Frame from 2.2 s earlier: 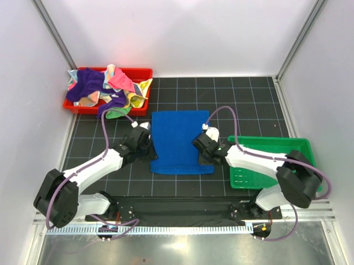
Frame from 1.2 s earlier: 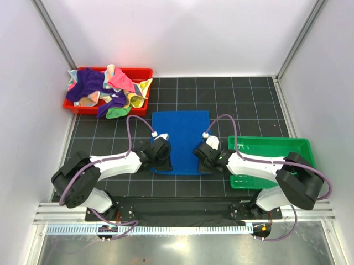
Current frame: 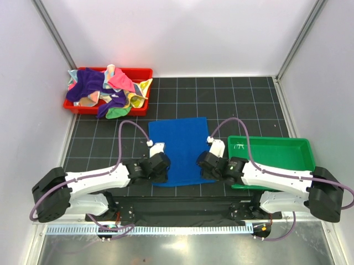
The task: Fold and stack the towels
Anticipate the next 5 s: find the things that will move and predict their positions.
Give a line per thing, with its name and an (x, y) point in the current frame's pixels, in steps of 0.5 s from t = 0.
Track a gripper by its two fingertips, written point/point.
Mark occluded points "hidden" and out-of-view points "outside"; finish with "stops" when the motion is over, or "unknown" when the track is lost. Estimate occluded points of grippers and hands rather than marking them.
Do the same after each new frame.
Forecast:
left gripper: (167, 181)/(155, 182) (159, 134)/(148, 136) (162, 124)/(151, 125) (162, 121)/(152, 123) (161, 120)/(151, 121) (161, 116)/(151, 117) (161, 116)/(151, 116) (162, 119)/(152, 119) (163, 121)/(153, 121) stops
right gripper: (202, 177)/(214, 179) (197, 136)/(209, 138) (194, 126)/(206, 128) (196, 121)/(208, 123) (199, 120)/(211, 122) (203, 118)/(214, 121) (207, 117)/(218, 121) (210, 119)/(222, 122) (210, 120)/(222, 122) (209, 119)/(220, 121) (208, 119)/(217, 121)

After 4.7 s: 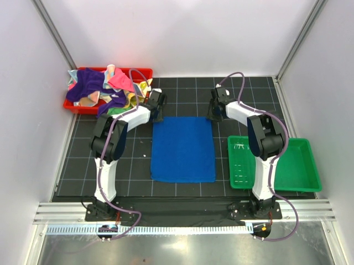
blue towel: (183, 150) (183, 149) (183, 148) (183, 148) (183, 155) (183, 157) (183, 159) stops
left gripper: (163, 121)/(154, 122) (162, 120)/(156, 122) (160, 119)/(156, 121) (157, 123)/(154, 125) (156, 138)/(153, 140) (155, 145)/(153, 148) (155, 149)/(153, 153) (155, 153)/(153, 158) (154, 157)/(152, 161) (154, 158)/(151, 163) (156, 155)/(151, 164)
right gripper: (208, 119)/(219, 121) (208, 118)/(215, 120) (211, 116)/(215, 119) (212, 119)/(215, 122) (213, 136)/(215, 139) (214, 146)/(216, 149) (216, 153)/(217, 156) (216, 158)/(218, 162) (216, 162)/(217, 166) (216, 166)/(217, 170) (216, 168)/(218, 174)

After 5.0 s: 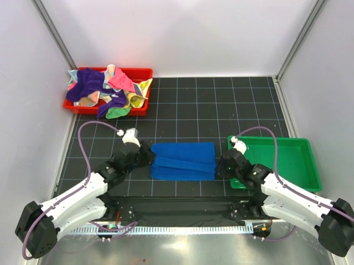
left gripper: (155, 155)/(151, 165) (165, 156)/(155, 161) (166, 162)/(156, 166) (165, 168)/(155, 171) (165, 171)/(155, 175) (164, 172)/(154, 175) (163, 170)/(153, 173) (164, 150)/(154, 153) (160, 145)/(151, 148) (160, 143)/(152, 146) (175, 143)/(166, 147)
right gripper: (216, 168)/(218, 174) (215, 166)/(220, 172) (216, 167)/(221, 173) (217, 169)/(222, 176) (217, 172)/(222, 178) (215, 174)/(223, 179) (212, 174)/(222, 177) (204, 160)/(215, 162) (210, 166)/(221, 168) (211, 166)/(222, 168) (214, 152)/(224, 157)

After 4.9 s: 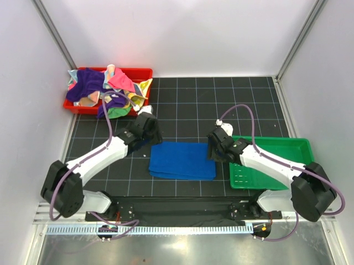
blue towel: (183, 161) (183, 161) (183, 161) (183, 161) (184, 161) (185, 161) (189, 160) (227, 155) (241, 157) (251, 158) (256, 158)
left gripper: (162, 142)/(153, 145) (204, 144)/(197, 153) (230, 153)/(223, 162) (233, 157)/(226, 166) (229, 157)/(223, 165) (226, 156)/(221, 162) (225, 155)/(221, 158) (250, 138)/(247, 142) (263, 148)/(261, 151) (273, 151)/(271, 154) (278, 153)/(276, 156)
right gripper: (209, 158)/(220, 161) (227, 138)/(233, 147) (253, 132)/(258, 147) (260, 136)/(266, 153) (260, 138)/(266, 155) (261, 139)/(267, 156) (262, 140)/(268, 157) (271, 141)/(279, 161) (285, 149)/(295, 172) (290, 153)/(299, 178) (290, 155)/(299, 180)

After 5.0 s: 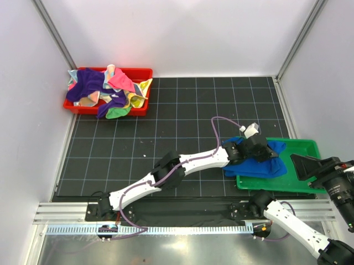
blue towel: (255, 158) (262, 158) (265, 158) (268, 160) (269, 161) (271, 163) (274, 164) stops
left gripper: (278, 153)/(275, 156) (285, 152)/(283, 155) (288, 152)/(286, 155) (289, 152)/(288, 155) (291, 152)/(288, 156) (292, 152)/(282, 159) (290, 155)/(278, 161) (254, 140)/(242, 146) (207, 117)/(195, 125) (160, 95)/(149, 103) (141, 88)/(130, 94)
right gripper: (290, 155)/(299, 180) (290, 155)/(298, 179) (290, 155)/(297, 178) (291, 155)/(297, 178) (291, 155)/(298, 178) (291, 154)/(298, 178) (291, 152)/(298, 175) (268, 139)/(276, 158) (238, 125)/(248, 138) (207, 110)/(220, 117) (198, 102)/(211, 107)

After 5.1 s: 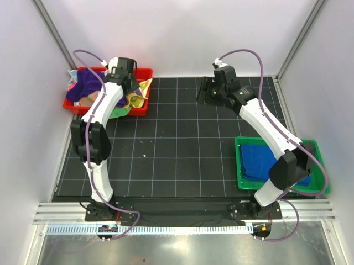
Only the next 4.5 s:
left gripper: (139, 87)/(128, 93) (140, 93)/(130, 96) (140, 90)/(132, 94) (136, 84)/(128, 89) (128, 78)/(121, 84) (132, 79)/(124, 86) (129, 78)/(121, 86) (124, 75)/(117, 84) (128, 79)/(121, 87) (139, 77)/(131, 85)

